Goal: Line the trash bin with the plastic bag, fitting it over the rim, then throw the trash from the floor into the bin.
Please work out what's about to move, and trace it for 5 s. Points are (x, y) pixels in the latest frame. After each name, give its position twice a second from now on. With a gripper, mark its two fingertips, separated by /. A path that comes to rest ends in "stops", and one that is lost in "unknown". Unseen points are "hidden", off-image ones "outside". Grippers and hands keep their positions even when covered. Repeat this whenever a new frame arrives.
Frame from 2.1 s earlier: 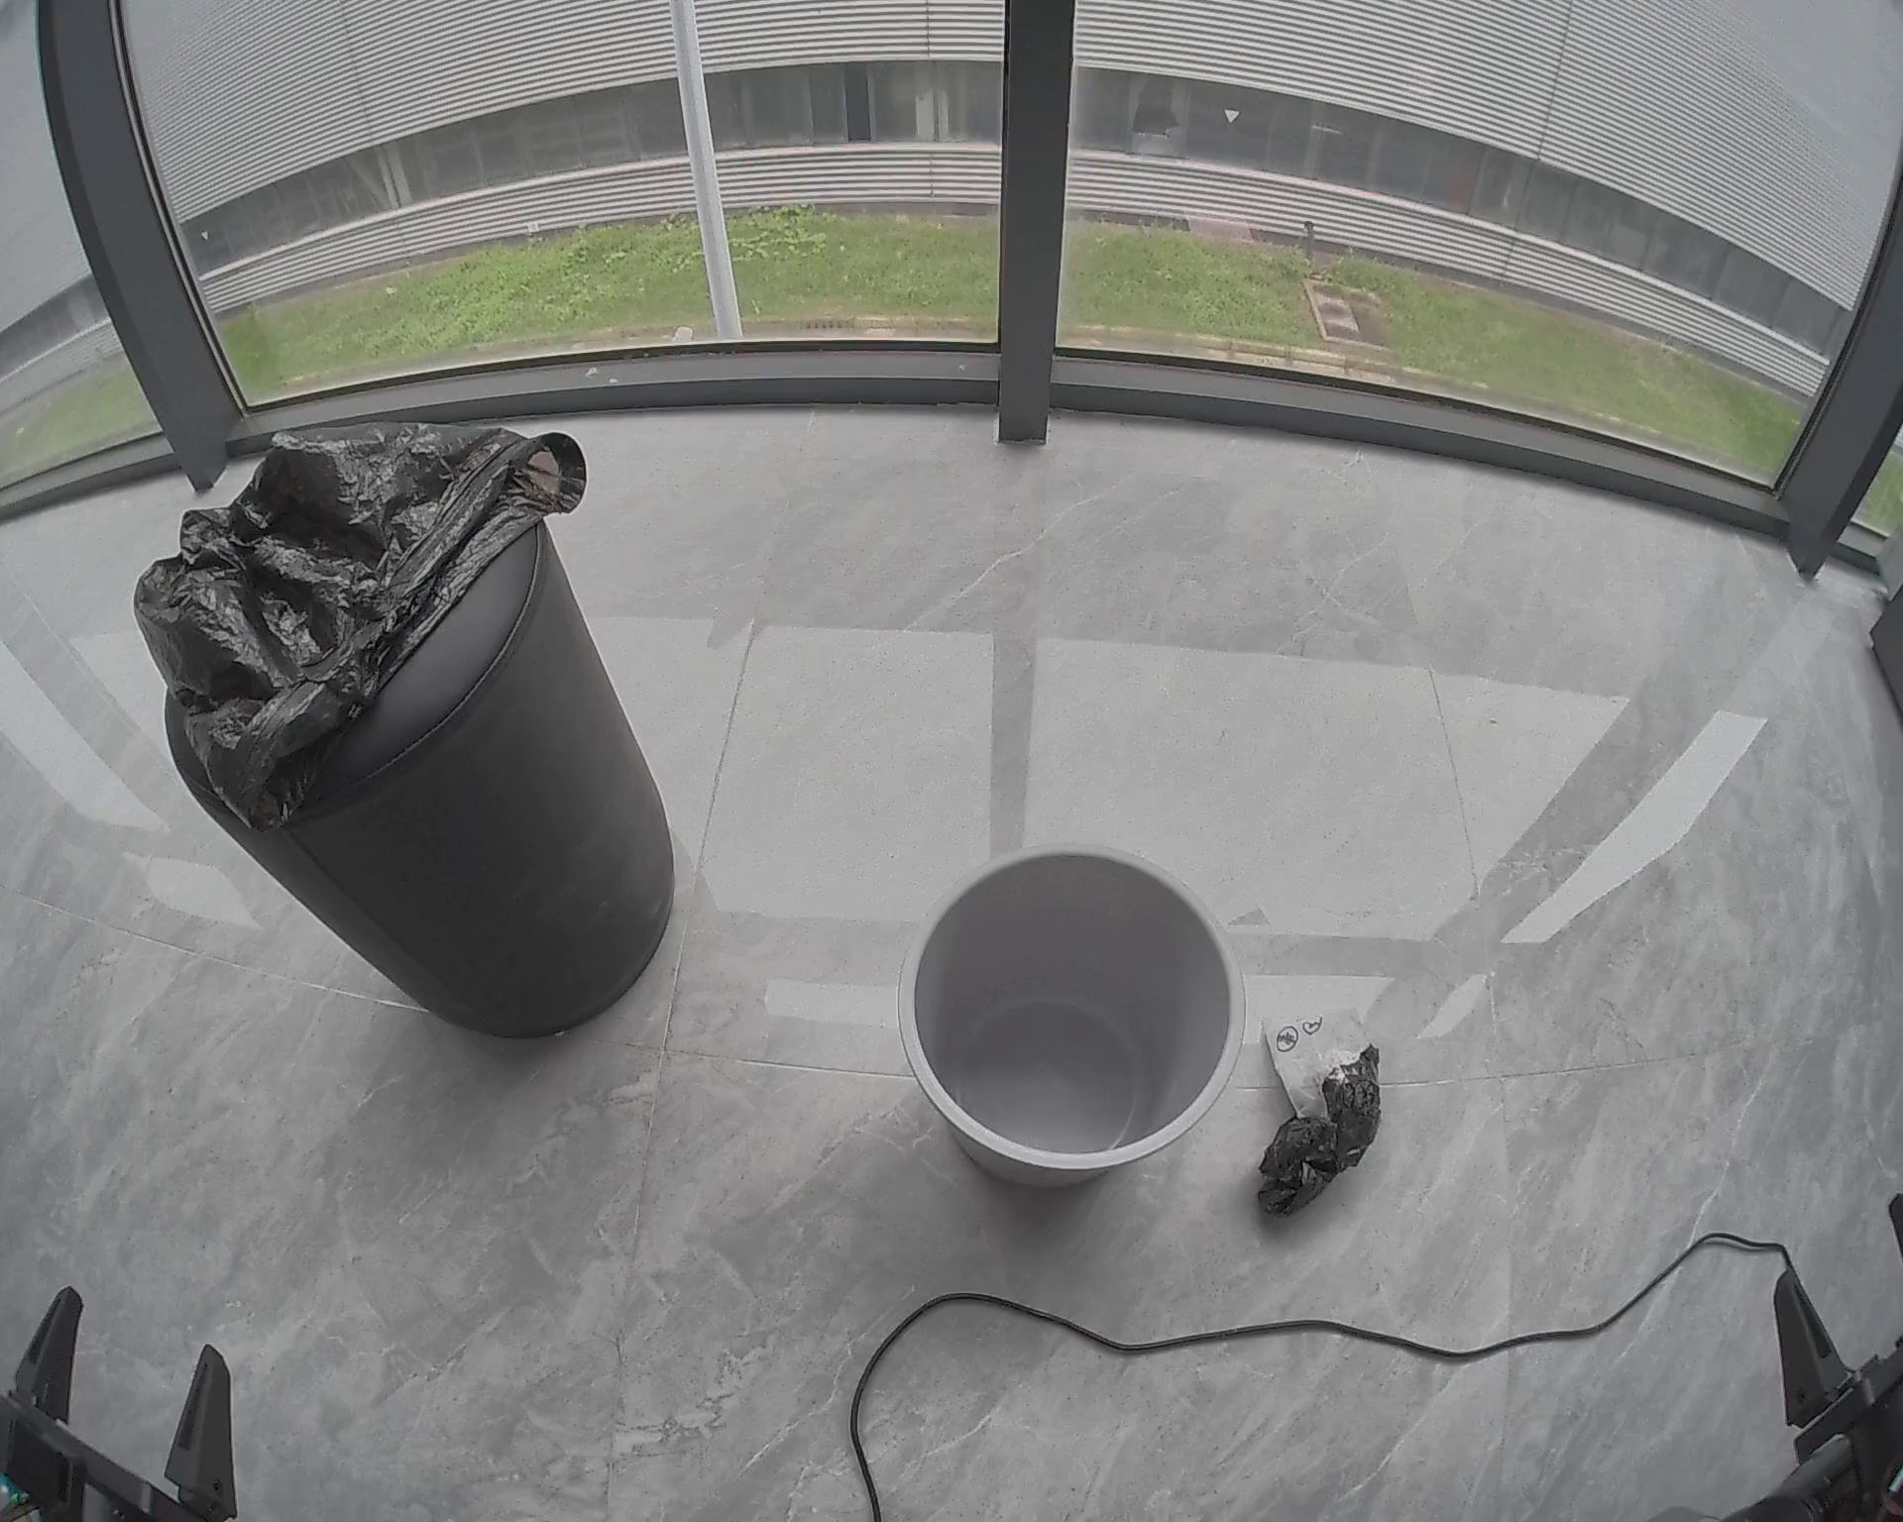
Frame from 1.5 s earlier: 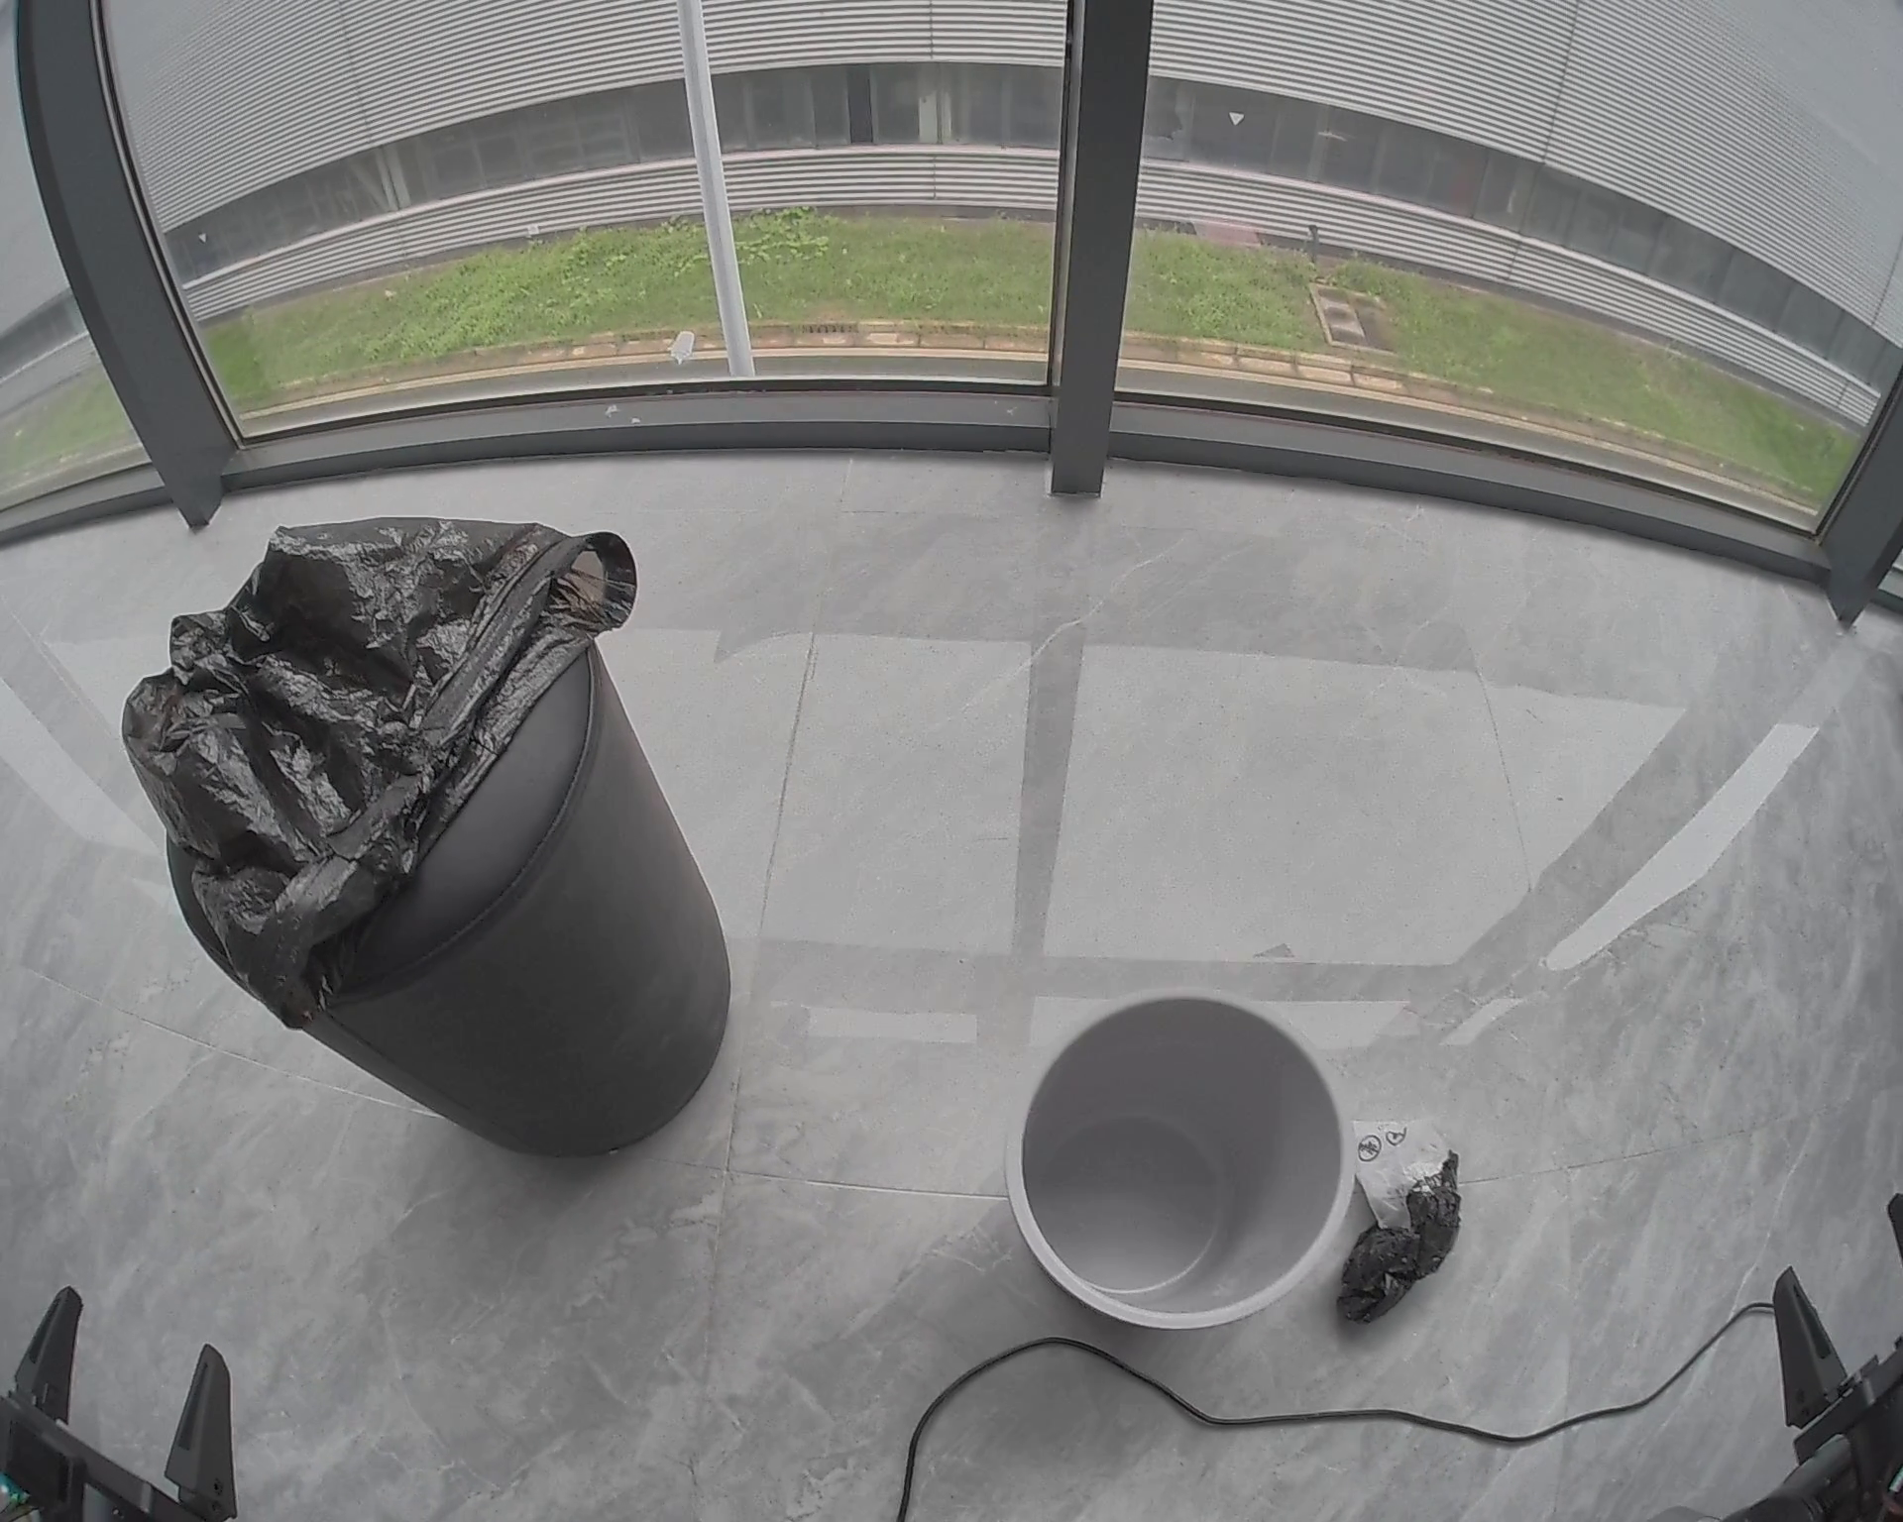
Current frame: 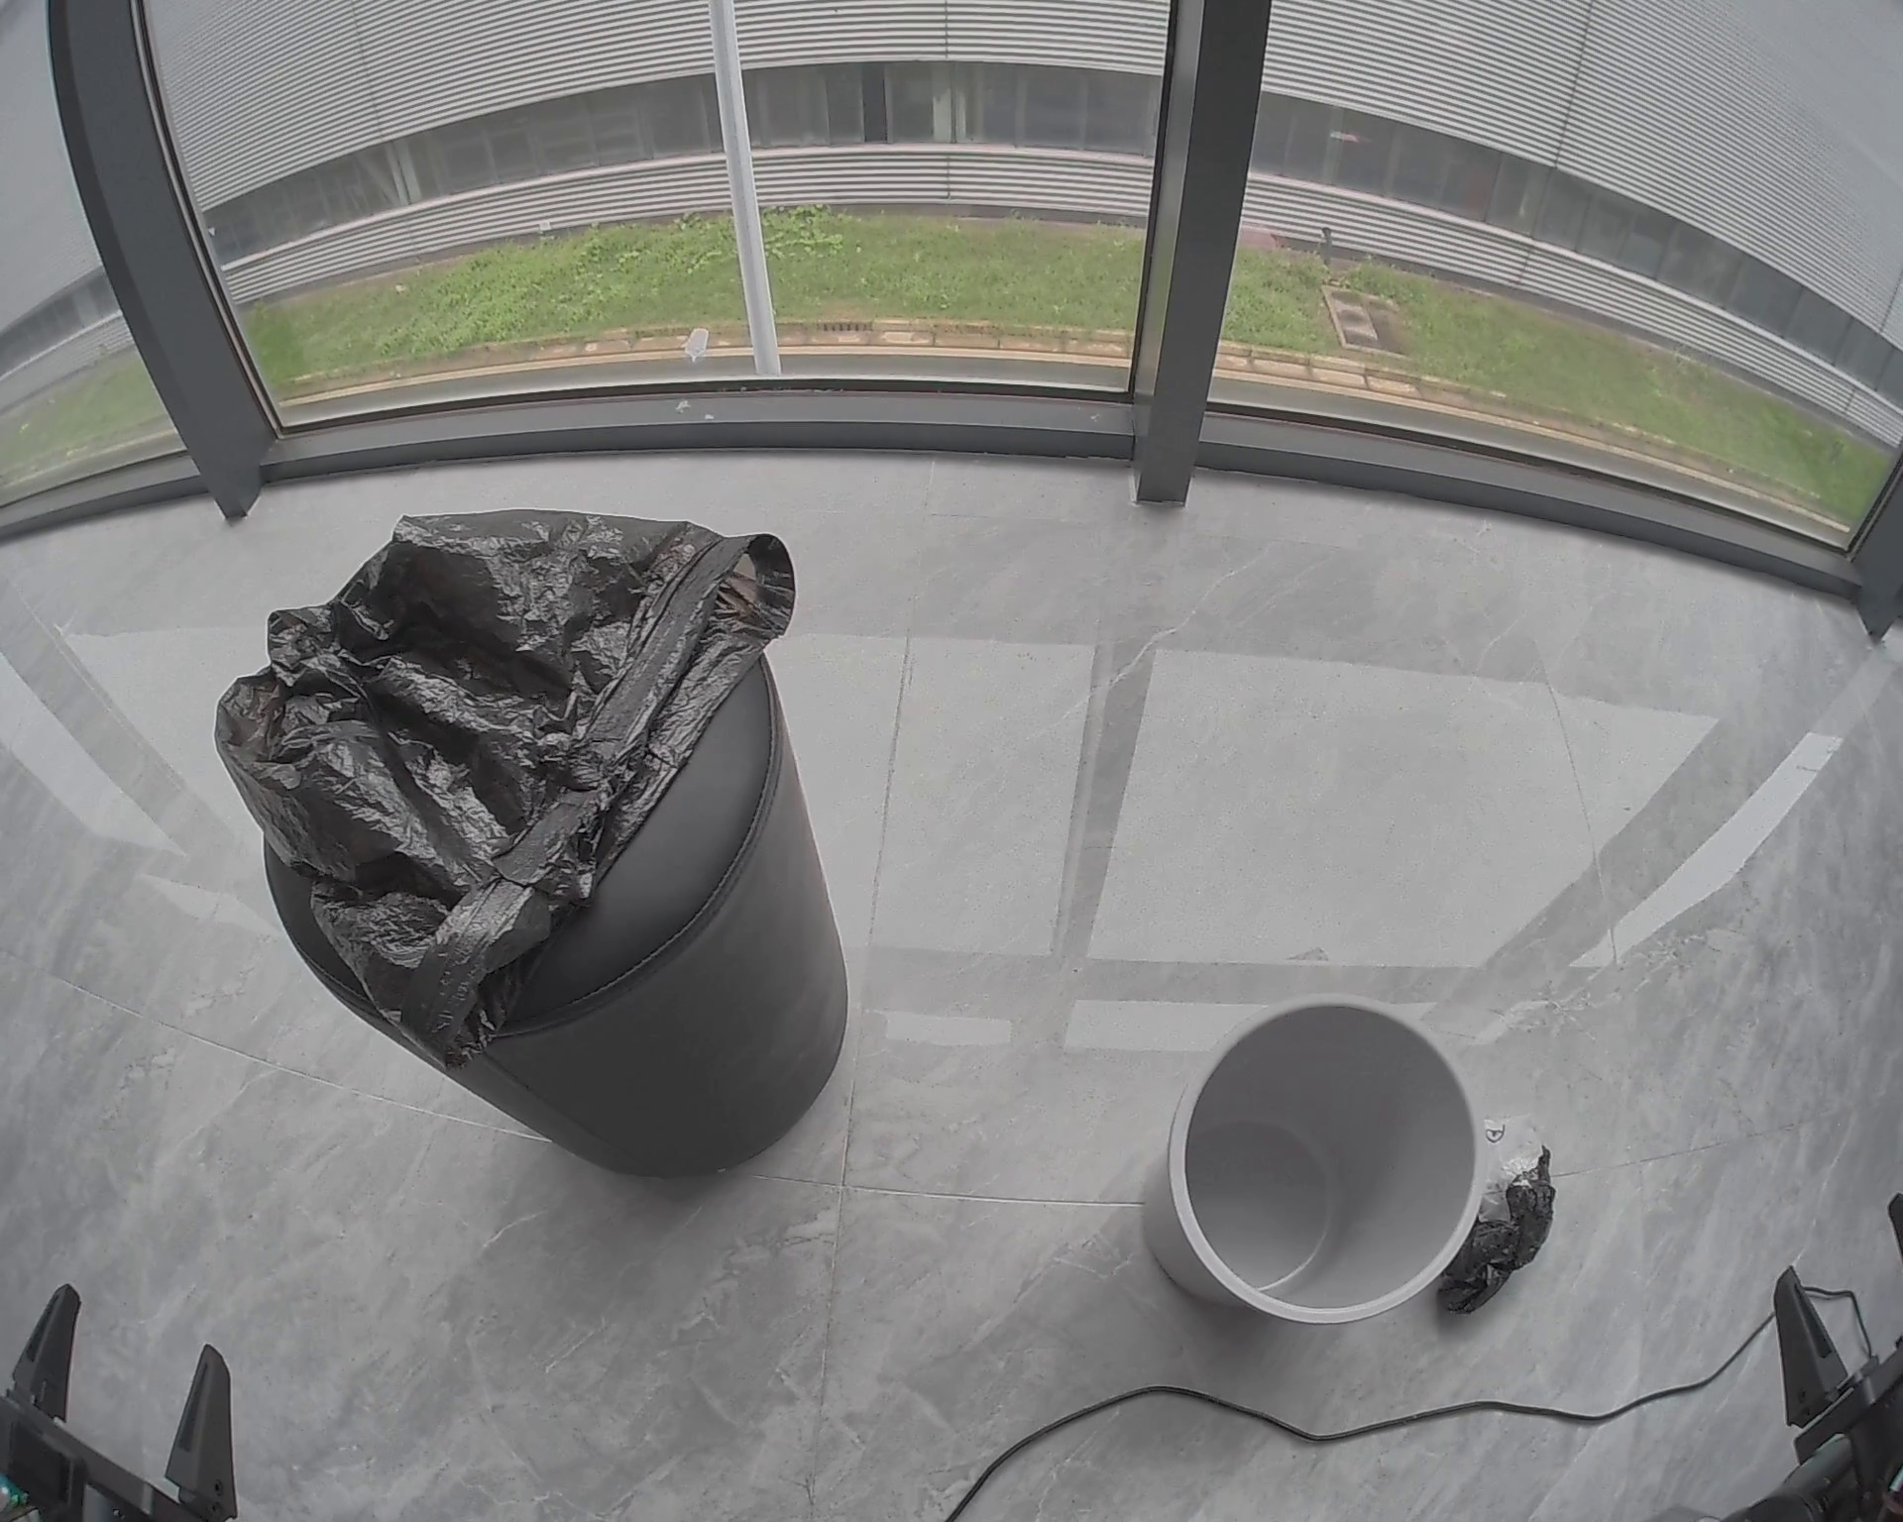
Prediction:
black plastic bin bag: (494, 749) (543, 781) (558, 807) (559, 812) (559, 812) (559, 812) (559, 812) (564, 804) (574, 788) (600, 752) (688, 646)
crumpled black plastic wad: (1502, 1237) (1539, 1249) (1551, 1263) stops
white printed plastic packet: (1496, 1165) (1533, 1180) (1545, 1195) stops
robot's left gripper: (78, 1293)/(212, 1353) (77, 1292)/(211, 1353) (78, 1293)/(213, 1354) (71, 1287)/(208, 1350) outside/(96, 1176) (306, 1089)/(457, 1215) (453, 1037)/(613, 1170) (498, 976)/(654, 1087) (577, 998)/(594, 1009) (544, 781)/(553, 786) (581, 473)/(591, 478)
robot's right gripper: (1804, 1266)/outside (1804, 1266)/outside (1805, 1265)/outside (1805, 1265)/outside (1804, 1266)/outside (1802, 1265)/(1901, 1201) (1801, 1264)/(1901, 1201) (1801, 1264)/(1901, 1202) (1802, 1264)/(1901, 1201) (1798, 1267)/(1898, 1202) (1844, 1094)/outside

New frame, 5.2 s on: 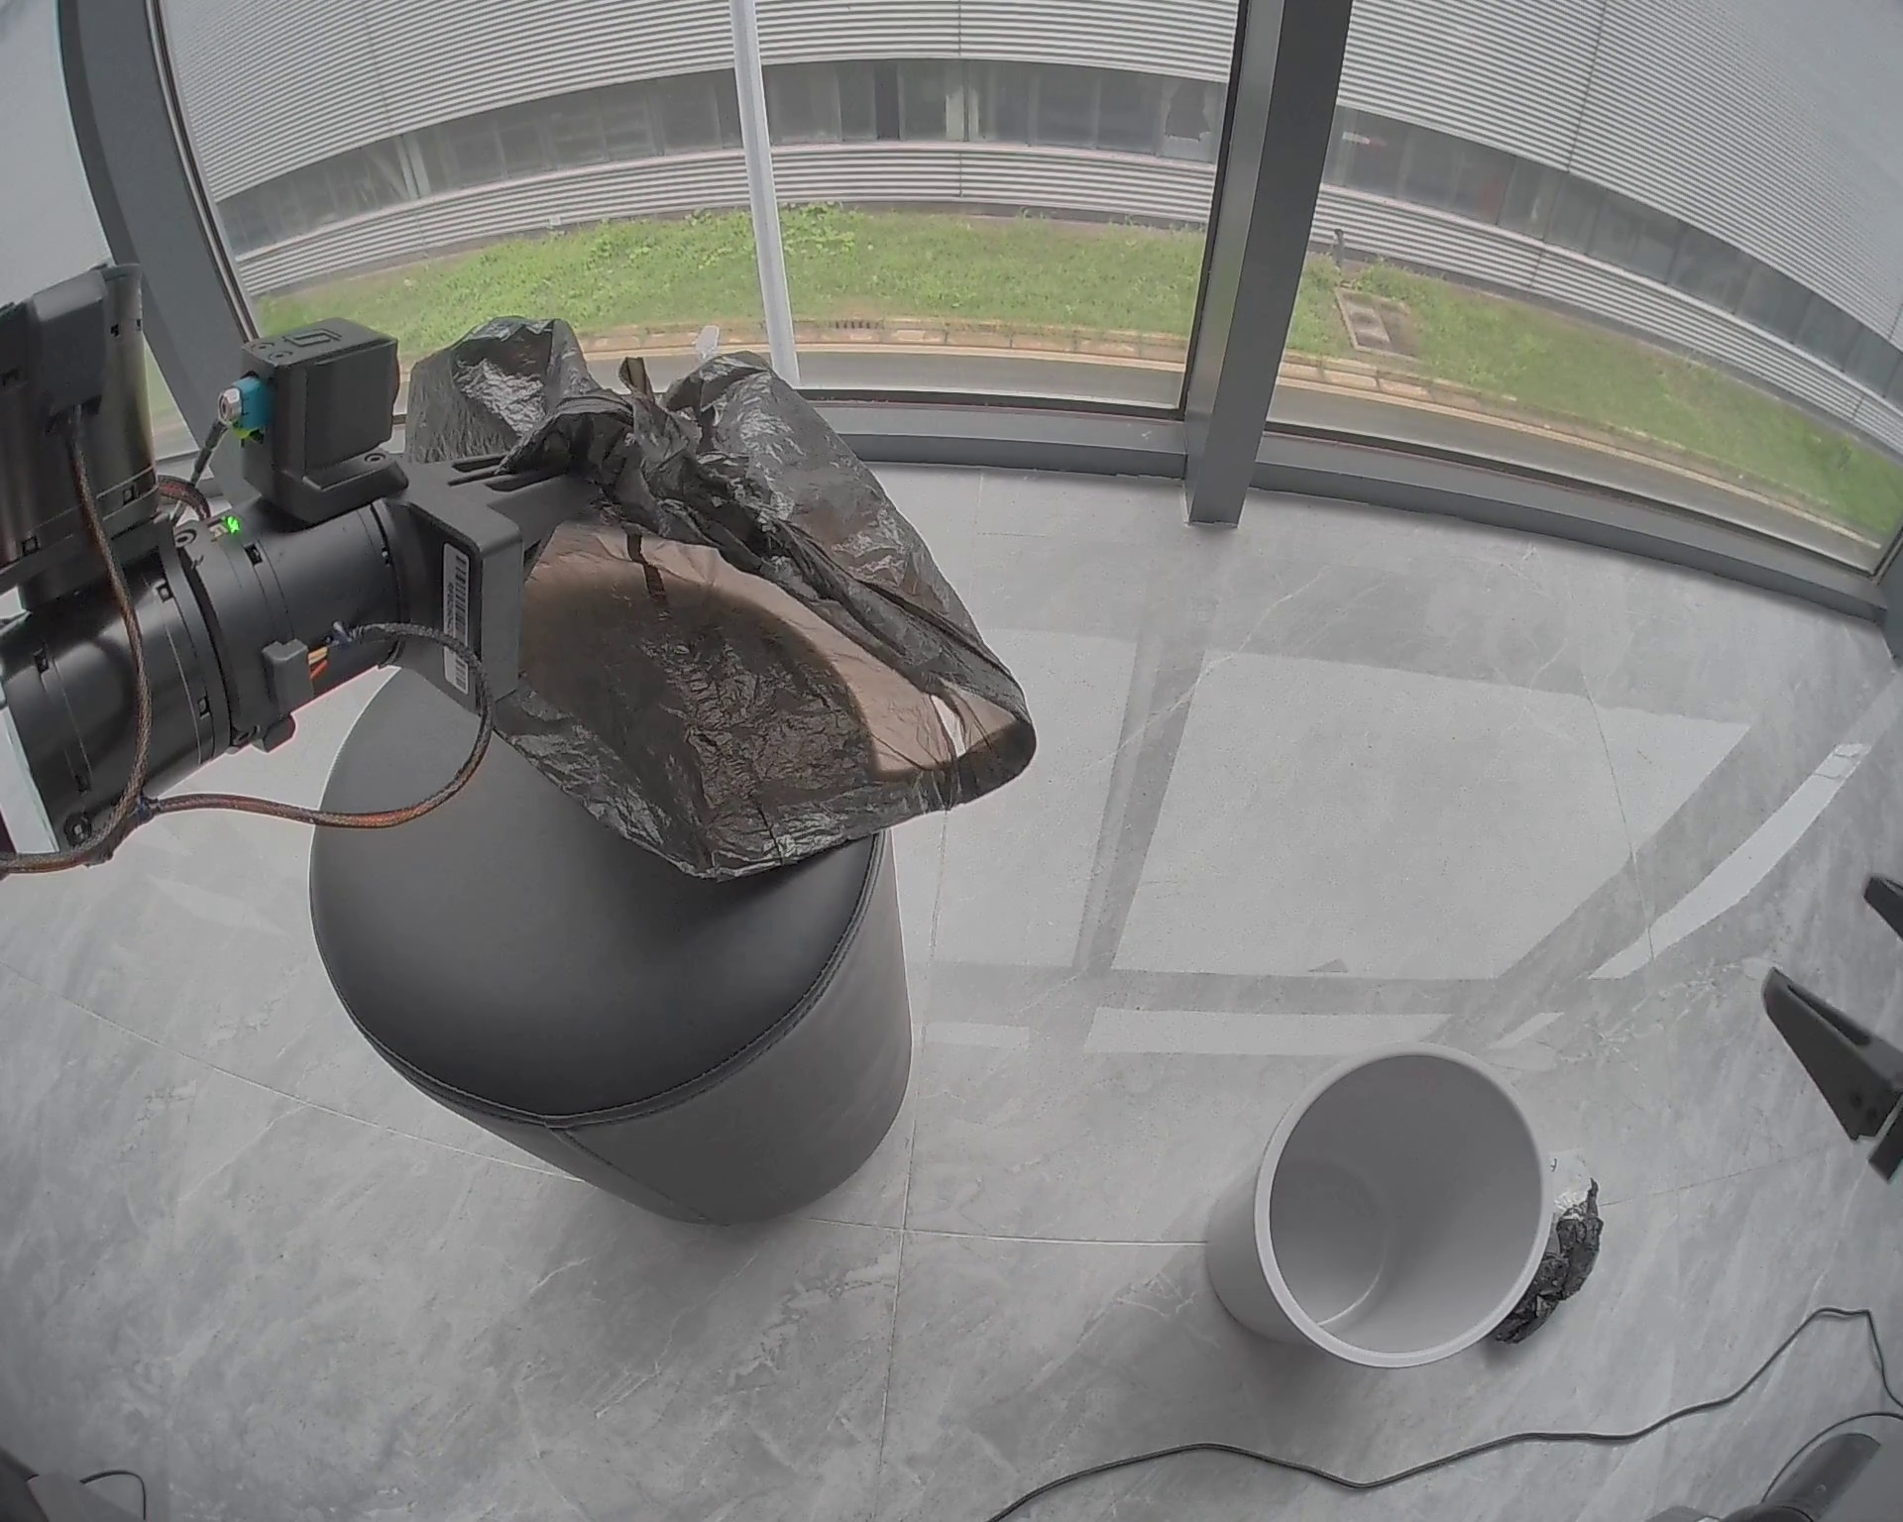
black plastic bin bag: (723, 603) (737, 603) (755, 576) (756, 568) (812, 601) (957, 686) (1121, 781) (1285, 877) (1243, 981) (1216, 1064) (1213, 1153)
crumpled black plastic wad: (1552, 1266) (1552, 1266) (1552, 1266) (1552, 1266) (1552, 1266) (1536, 1272) (1516, 1280) (1496, 1287) (1403, 1305) (1398, 1293) hidden
white printed plastic packet: (1546, 1198) (1546, 1198) (1546, 1198) (1546, 1198) (1546, 1198) (1530, 1202) (1510, 1208) (1490, 1213) (1400, 1234) (1395, 1222) hidden
robot's left gripper: (586, 456)/(596, 461) (597, 383)/(608, 387) (599, 305)/(610, 308) (600, 297)/(611, 301) (632, 335)/(643, 338) (912, 449)/(921, 451) (1129, 545)/(1137, 543) (1119, 625)/(1126, 624) (1074, 807)/(1081, 807) (1070, 935)/(1076, 936) (1062, 1008)/(1068, 1009)
robot's right gripper: (1794, 965)/(1883, 878) (1343, 812)/(1465, 718) (952, 792)/(1090, 712) (936, 712)/(1070, 662) (1014, 687)/(1020, 684) (1212, 715)/(1218, 712) (1365, 868)/(1370, 864) (1380, 934)/(1385, 930) (1359, 945)/(1364, 941) (1311, 1080)/(1316, 1074) (1328, 1181)/(1333, 1176)

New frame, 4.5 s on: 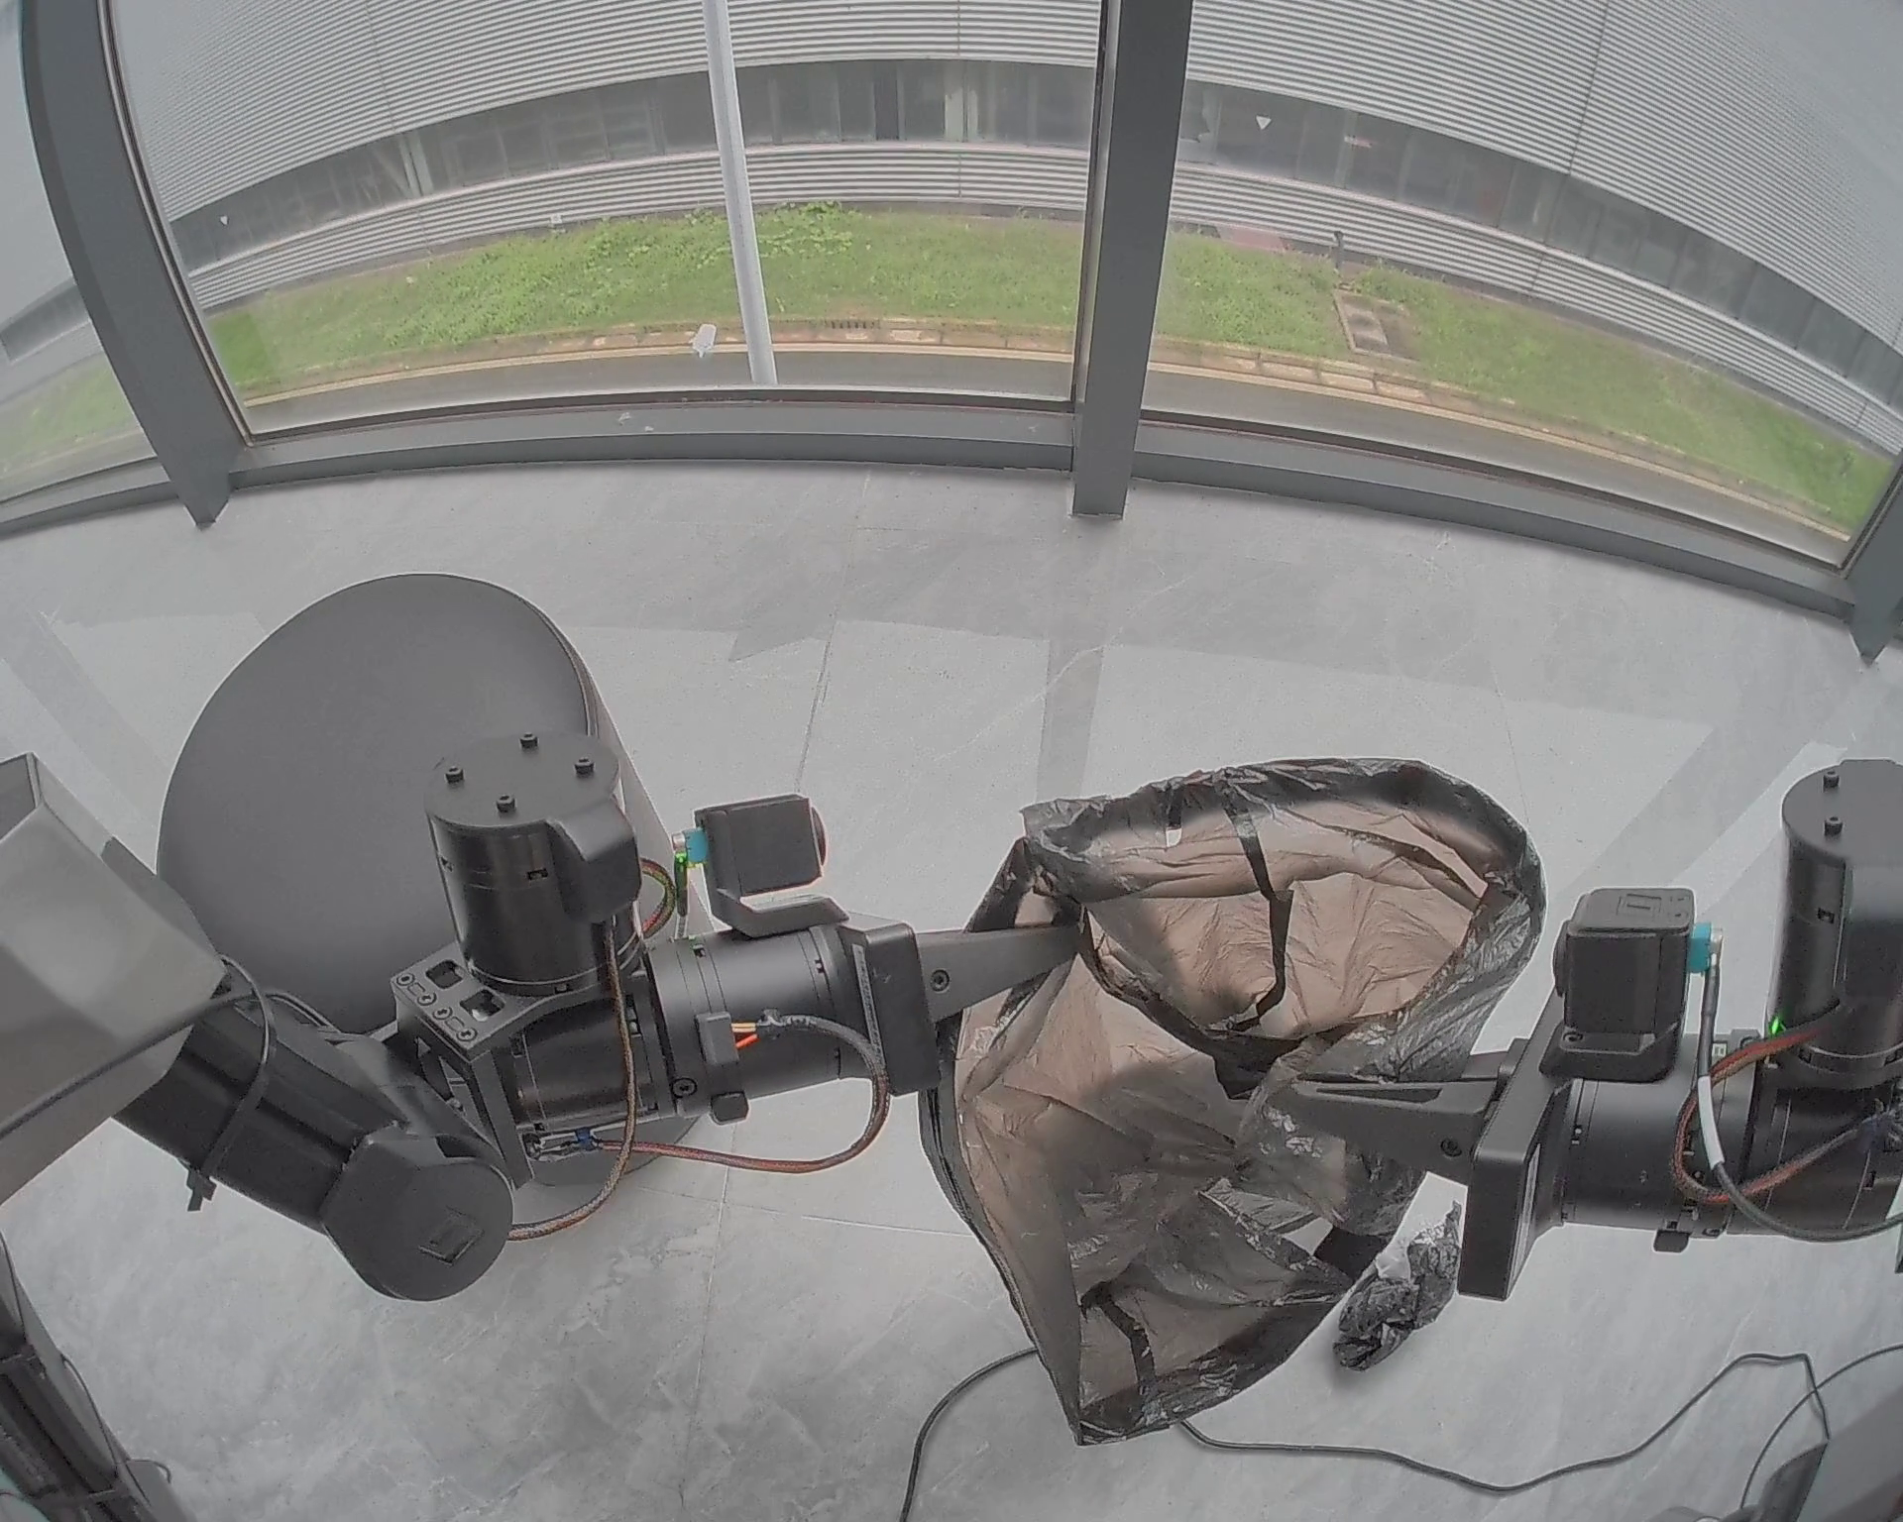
black plastic bin bag: (1216, 1064) (1213, 1153) (1210, 1159) (1183, 1156) (1166, 1132) (1203, 1101) (1213, 1104) (1201, 1114) (1186, 1125) (1173, 1129) (1160, 1133)
crumpled black plastic wad: (1398, 1293) hidden hidden (1391, 1222) stops
white printed plastic packet: (1395, 1222) hidden hidden hidden (1391, 1147) stops
robot's left gripper: (1070, 935)/(1076, 936) (1062, 1008)/(1068, 1009) (1058, 1070)/(1063, 1070) (1074, 1088)/(1078, 1087) (1013, 1026)/(1017, 1025) (1088, 976)/(1093, 976) (1106, 980)/(1111, 980) (1007, 1027)/(1012, 1028) (1036, 1006)/(1041, 1007) (1023, 1002)/(1029, 1003) (1001, 1024)/(1006, 1025)
robot's right gripper: (1311, 1080)/(1316, 1074) (1328, 1181)/(1333, 1176) (1319, 1158)/(1324, 1155) (1251, 1119)/(1256, 1117) (1280, 1099)/(1285, 1097) (1349, 1064)/(1353, 1061) (1363, 1059)/(1367, 1056) (1370, 1086)/(1373, 1083) (1335, 1138)/(1398, 1095) (1353, 1115)/(1448, 1057) (1346, 1027)/(1443, 980)

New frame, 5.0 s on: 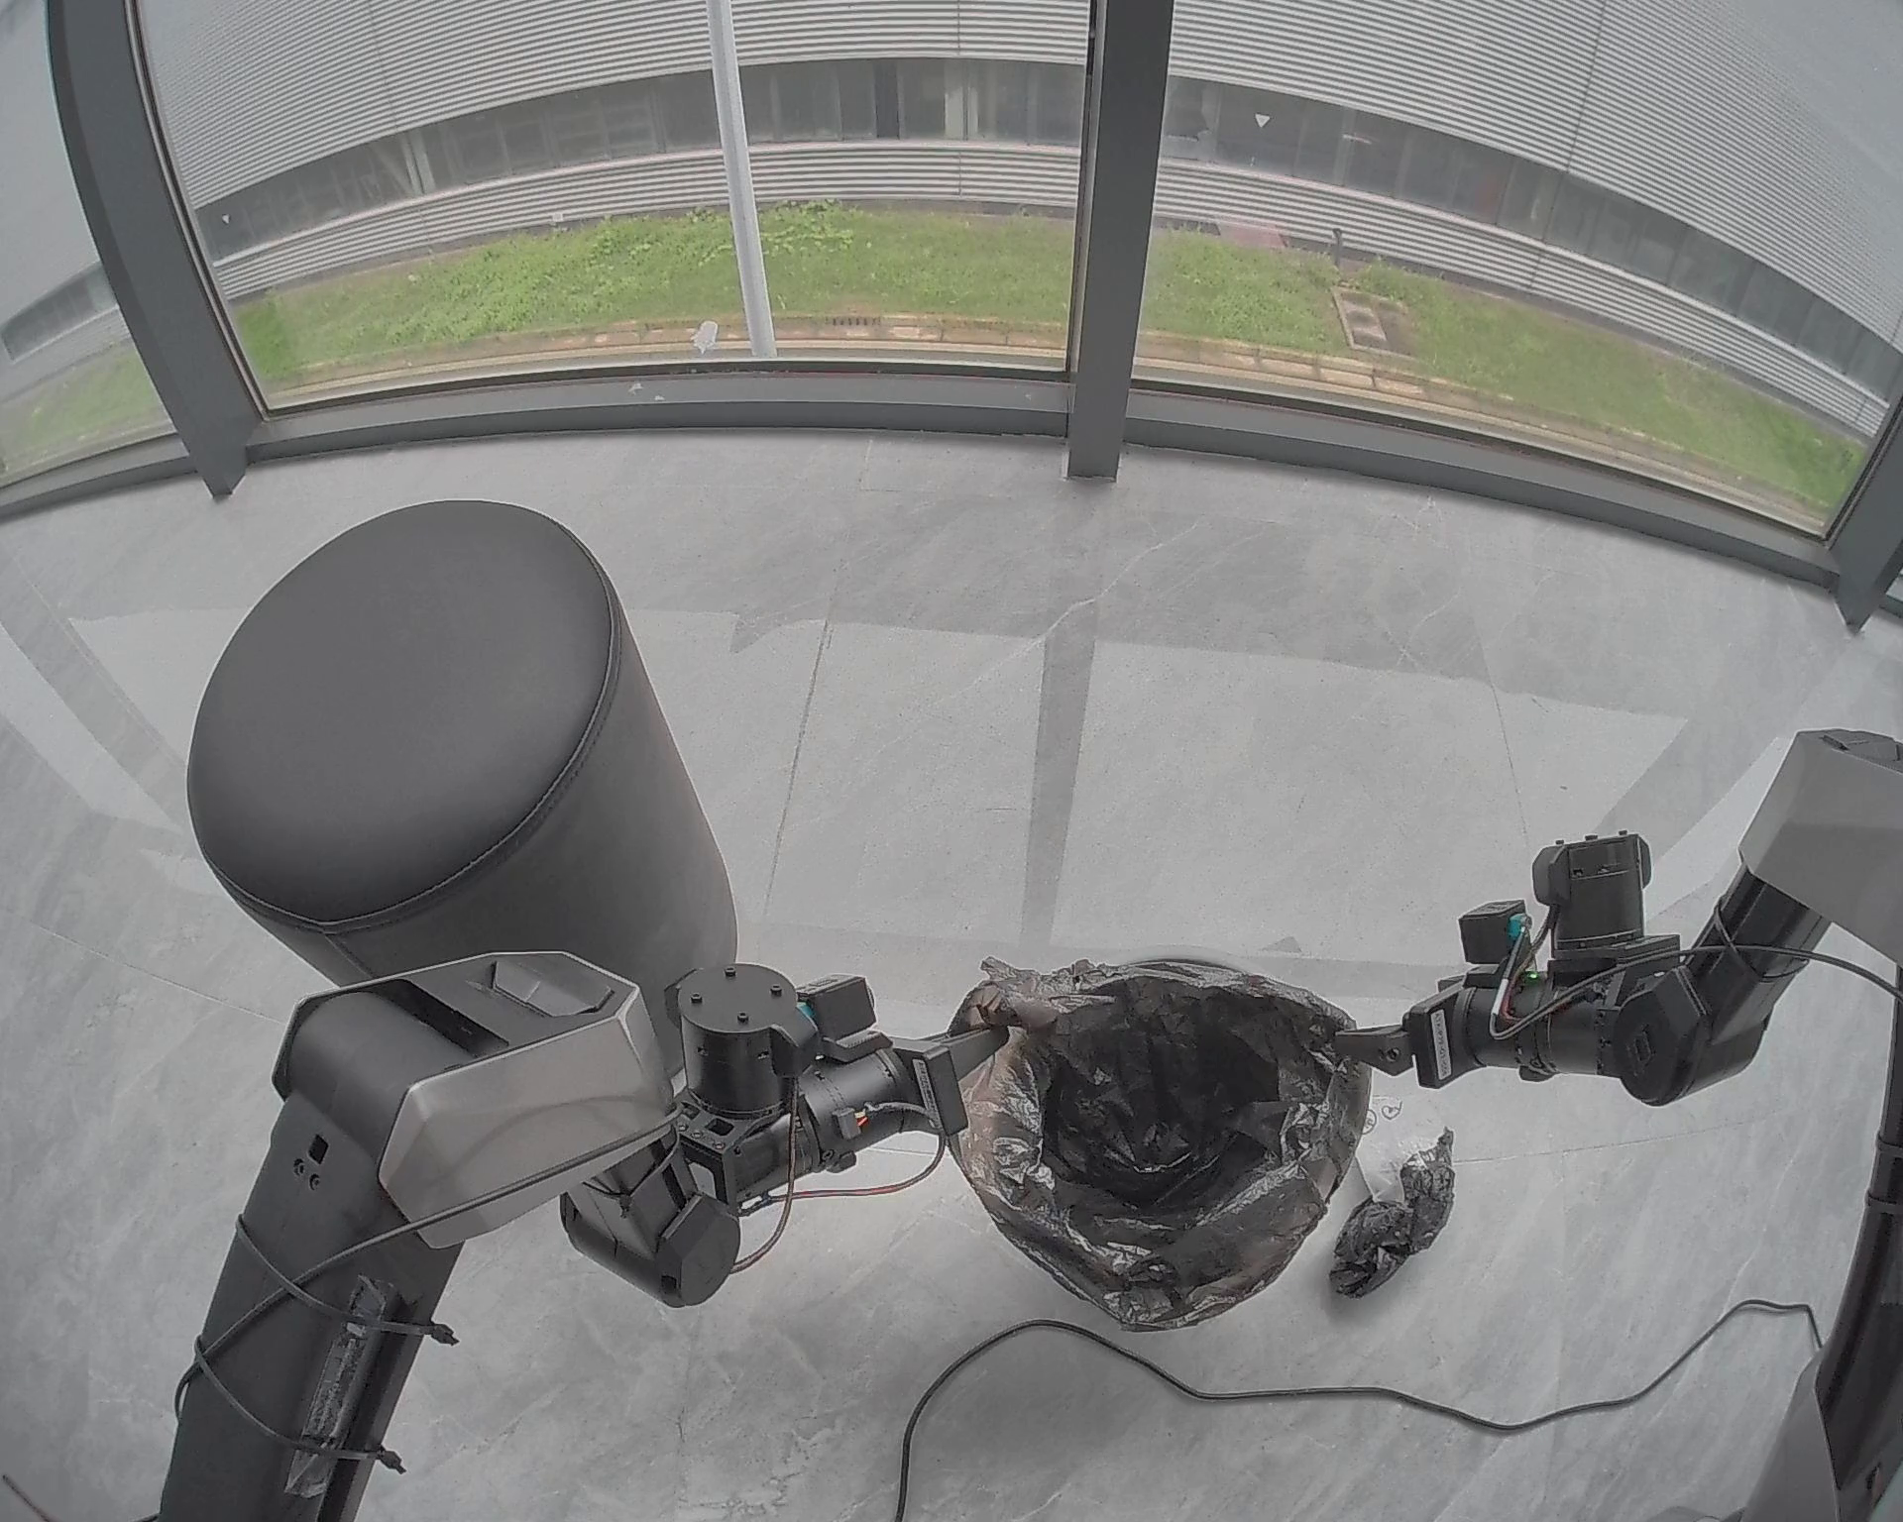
robot's left gripper: (1001, 1024)/(1006, 1025) (999, 1023)/(1026, 1025) (965, 1013)/(1061, 1021) (940, 1006)/(1033, 1013) (925, 998)/(1016, 1002) (902, 997)/(991, 1000) (921, 1021)/(1014, 1034) (946, 1031)/(1042, 1047) (947, 1039)/(1042, 1056) (946, 1042)/(1040, 1059) (947, 1025)/(1042, 1042)
robot's right gripper: (1346, 1027)/(1443, 980) (1345, 997)/(1442, 951) (1344, 997)/(1441, 951) (1356, 991)/(1453, 948) (1348, 997)/(1442, 958) (1364, 987)/(1460, 947) (1338, 1057)/(1438, 1000) (1308, 1093)/(1419, 1042) (1376, 1149)/(1486, 1099) (1330, 1099)/(1443, 1044) (1339, 1129)/(1449, 1080)

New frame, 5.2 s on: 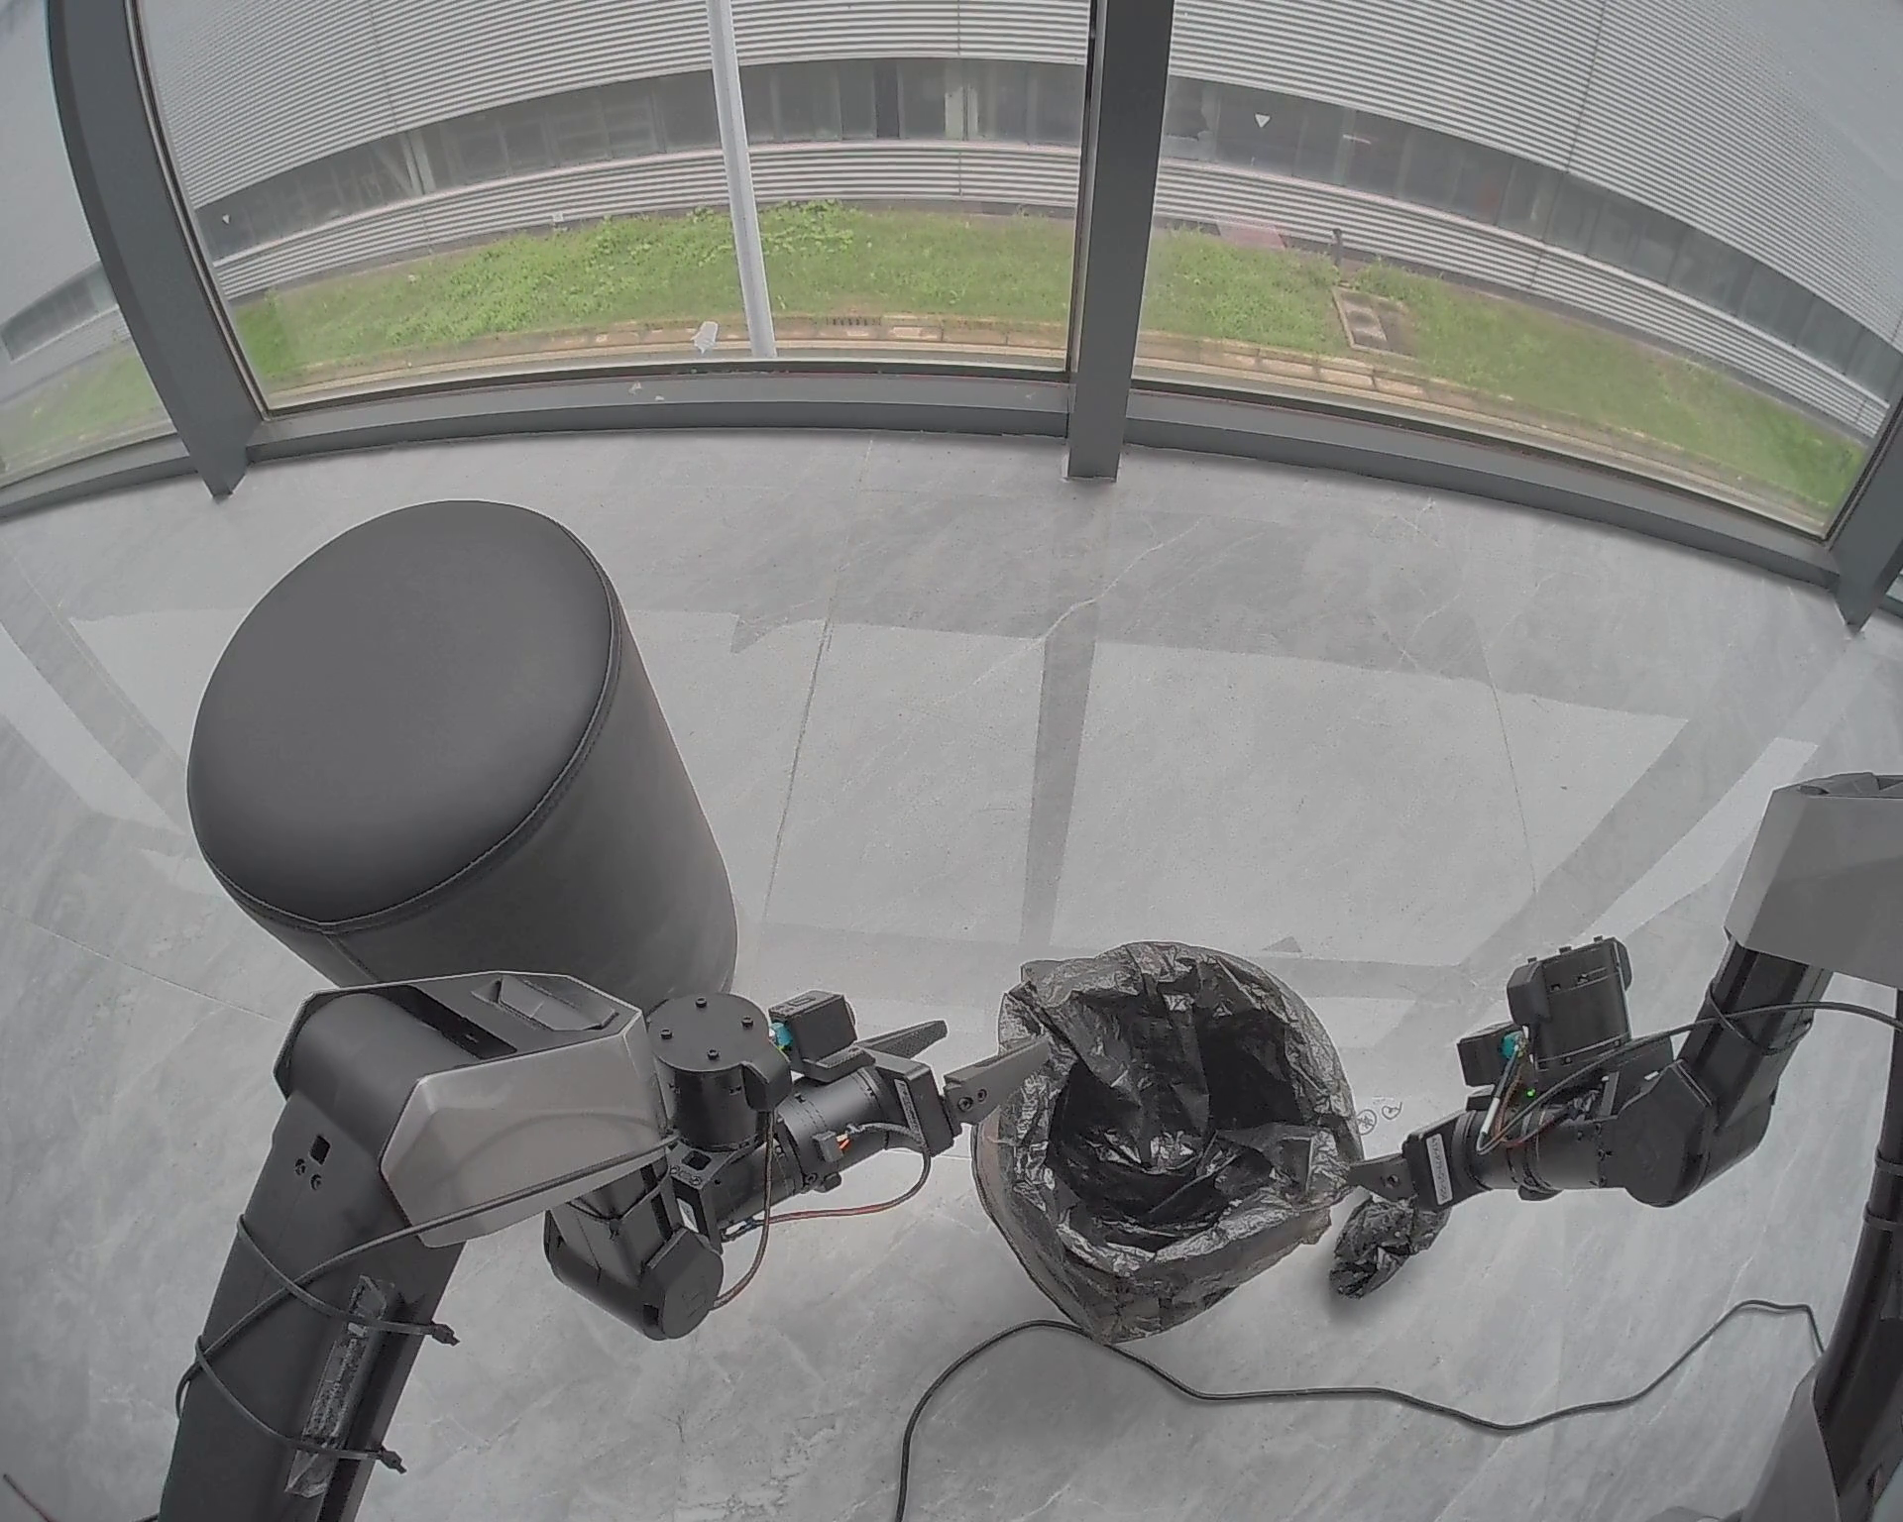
black plastic bin bag: (1166, 1133) (1166, 1133) (1171, 1118) (1183, 1063) (1195, 1008) stops
crumpled black plastic wad: (1391, 1222) (1391, 1222) (1398, 1210) (1405, 1165) (1412, 1121) (1412, 1121) (1412, 1121) (1407, 1147) (1438, 1062) (1440, 909) (1315, 900)
white printed plastic packet: (1391, 1147) (1391, 1147) (1398, 1136) (1403, 1092) (1409, 1049) (1409, 1049) (1409, 1049) (1396, 1079) (1424, 985) (1415, 796) (1259, 742)
robot's left gripper: (947, 1023)/(1042, 1041) (946, 1023)/(1041, 1041) (954, 986)/(1055, 993) (975, 972)/(1086, 977) (989, 969)/(1102, 973) (1026, 951)/(1138, 955) (1056, 932)/(1163, 935) (1046, 927)/(1153, 926) (1035, 886)/(1144, 881) (1000, 743)/(1127, 738) (917, 685)/(1058, 681)
robot's right gripper: (1361, 1158)/(1470, 1110) (1351, 1241)/(1461, 1186) (1390, 1145)/(1495, 1076) (1455, 1093)/(1556, 1032) (1464, 995)/(1553, 941) (1446, 1024)/(1522, 967) (1415, 1041)/(1488, 988) (1395, 1129)/(1434, 1100) (1423, 1090)/(1430, 1086) (1497, 733)/(1506, 730) (1275, 773)/(1283, 766)

